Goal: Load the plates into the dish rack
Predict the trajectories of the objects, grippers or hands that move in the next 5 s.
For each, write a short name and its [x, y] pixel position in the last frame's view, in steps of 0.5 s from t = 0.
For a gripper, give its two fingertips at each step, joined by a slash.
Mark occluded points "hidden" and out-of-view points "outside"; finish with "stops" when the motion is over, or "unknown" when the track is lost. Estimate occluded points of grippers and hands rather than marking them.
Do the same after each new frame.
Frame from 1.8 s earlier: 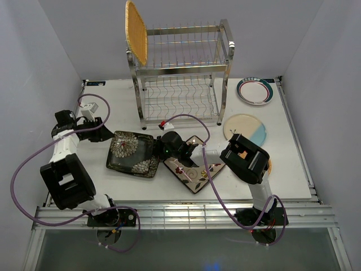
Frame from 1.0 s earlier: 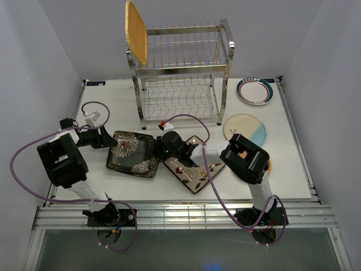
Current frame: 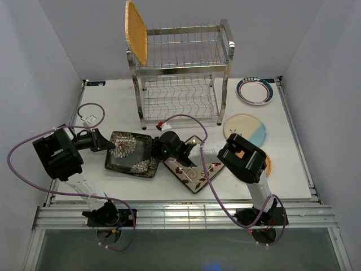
black square floral plate: [130, 152] [129, 152] [128, 153] [123, 152] [119, 142] [114, 130] [110, 117] [105, 96] [96, 74] [96, 70] [114, 86]
robot's left gripper: [114, 145]/[115, 145] [114, 145]/[115, 145] [114, 145]/[114, 145] [111, 143]/[111, 143] [102, 131]/[102, 131] [94, 120]/[94, 120] [89, 109]/[89, 109] [79, 87]/[79, 87] [67, 65]/[67, 65] [66, 62]/[66, 62] [84, 79]/[84, 79]
robot's right gripper: [151, 153]/[151, 153] [150, 153]/[150, 153] [149, 154]/[149, 154] [149, 155]/[149, 155] [151, 153]/[151, 153] [155, 152]/[158, 151] [155, 152]/[165, 148] [155, 153]/[170, 147] [155, 153]/[170, 147] [152, 156]/[166, 148] [149, 158]/[163, 149]

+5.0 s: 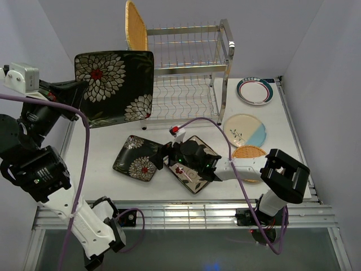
black square floral plate: [115, 88] [120, 78] [116, 70] [107, 44] [107, 37] [111, 42] [137, 52] [141, 44] [145, 32] [144, 20] [143, 17]
robot's left gripper: [84, 79]/[84, 79] [91, 71]/[91, 71] [88, 64]/[88, 64] [79, 40]/[79, 40] [77, 28]/[77, 28] [76, 35]/[76, 35] [118, 47]/[118, 47] [117, 39]/[117, 39] [135, 28]/[135, 28] [132, 11]/[132, 11] [125, 4]/[125, 4]

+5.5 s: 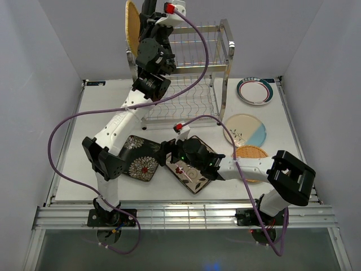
black square floral plate: [147, 24] [146, 26] [149, 31] [152, 37] [153, 40] [151, 39] [155, 37] stops
robot's left gripper: [143, 13]/[143, 13] [141, 15]/[141, 15] [148, 22]/[148, 22] [151, 28]/[151, 28] [150, 32]/[150, 32] [142, 27]/[152, 28] [131, 23]/[152, 25] [101, 31]/[130, 32] [108, 72]/[135, 80] [125, 110]/[145, 123] [130, 128]/[147, 139]

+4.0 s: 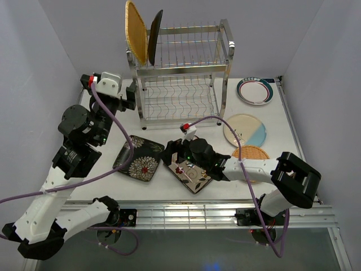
robot's left gripper: [108, 72]/[135, 80] [125, 110]/[145, 123] [130, 128]/[147, 139] [119, 131]/[135, 140] [116, 139]/[127, 143] [118, 142]/[128, 144] [118, 145]/[127, 145] [122, 144]/[131, 145] [126, 144]/[134, 146] [130, 144]/[136, 146] [135, 147]/[135, 147]

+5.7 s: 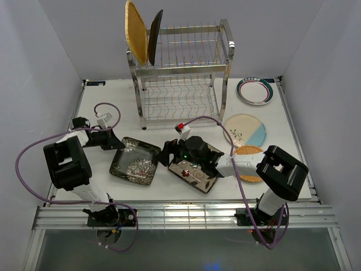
robot's left gripper: [124, 146]/[124, 146] [119, 143]/[119, 143] [120, 142]/[120, 142] [121, 142]/[121, 142] [122, 142]/[122, 142] [123, 142]/[123, 142] [122, 141]/[127, 146] [122, 141]/[129, 147] [125, 142]/[131, 148] stops
robot's right gripper: [155, 156]/[167, 150] [149, 161]/[160, 155] [149, 156]/[159, 151] [149, 156]/[156, 152] [149, 156]/[153, 153] [152, 155]/[153, 155] [155, 157]/[156, 157] [157, 159]/[158, 158] [157, 159]/[158, 159] [155, 158]/[156, 157] [155, 157]/[155, 157]

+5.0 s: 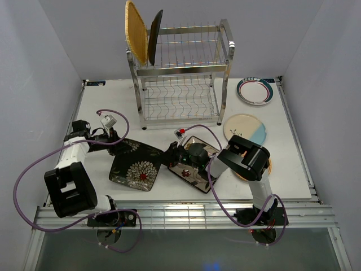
black square floral plate: [136, 164] [139, 163] [138, 163] [137, 165] [134, 159] [128, 143] [119, 111] [112, 86] [110, 73] [112, 76] [113, 78]
robot's left gripper: [131, 145]/[132, 147] [133, 145]/[135, 149] [133, 147]/[133, 147] [134, 149]/[134, 149] [129, 143]/[130, 144] [119, 127]/[120, 128] [103, 91]/[104, 92] [89, 61]/[90, 61] [87, 53]/[88, 53] [89, 57]/[91, 57] [89, 57]/[90, 58]
robot's right gripper: [155, 157]/[155, 157] [158, 157]/[158, 157] [157, 157]/[158, 157] [156, 158]/[164, 154] [160, 160]/[169, 155] [165, 161]/[174, 156] stops

